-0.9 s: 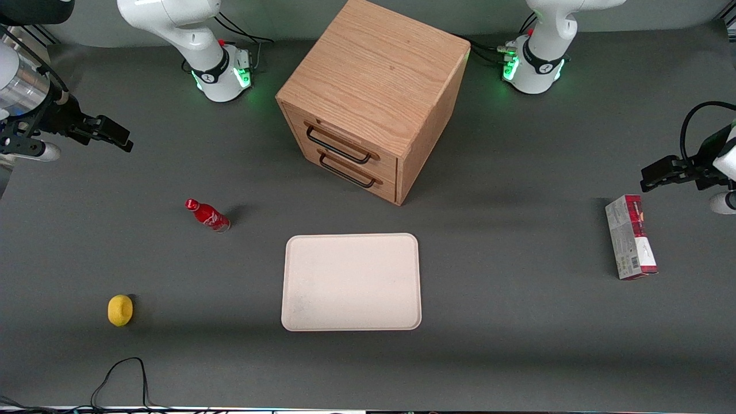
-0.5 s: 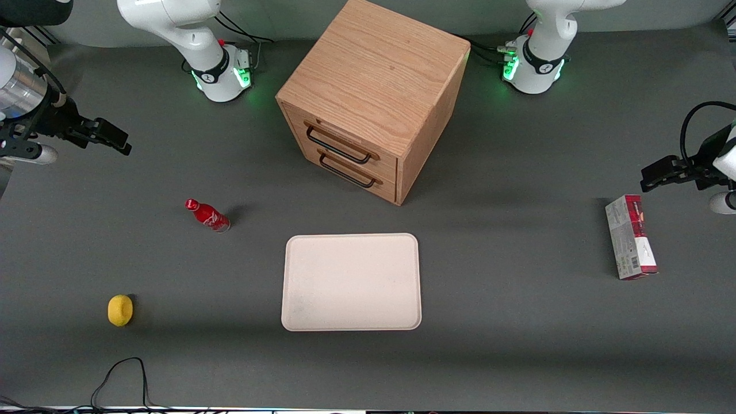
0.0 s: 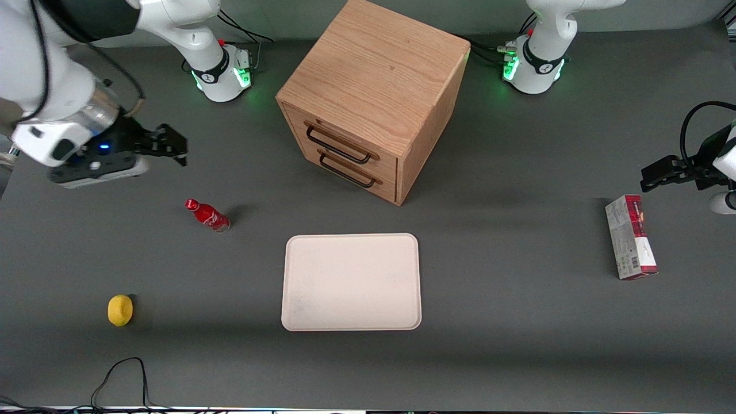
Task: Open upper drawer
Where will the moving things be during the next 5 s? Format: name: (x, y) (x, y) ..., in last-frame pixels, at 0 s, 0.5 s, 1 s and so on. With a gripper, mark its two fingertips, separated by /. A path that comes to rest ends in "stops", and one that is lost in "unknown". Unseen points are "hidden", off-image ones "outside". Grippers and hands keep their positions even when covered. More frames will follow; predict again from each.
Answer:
upper wooden drawer with black handle: (367, 103) (367, 103) (367, 103) (367, 103) (367, 103) (367, 103) (352, 126) (333, 156) (320, 177) (312, 189) (312, 190)
gripper: (139, 172)/(184, 162) (237, 155)/(273, 128) (289, 155)/(308, 119) (305, 170)/(321, 136) (317, 175)/(332, 142) (320, 180)/(334, 148) (304, 202)/(320, 169) (270, 235)/(288, 203) (249, 262)/(270, 230) (204, 281)/(234, 247) (111, 216)/(153, 204)

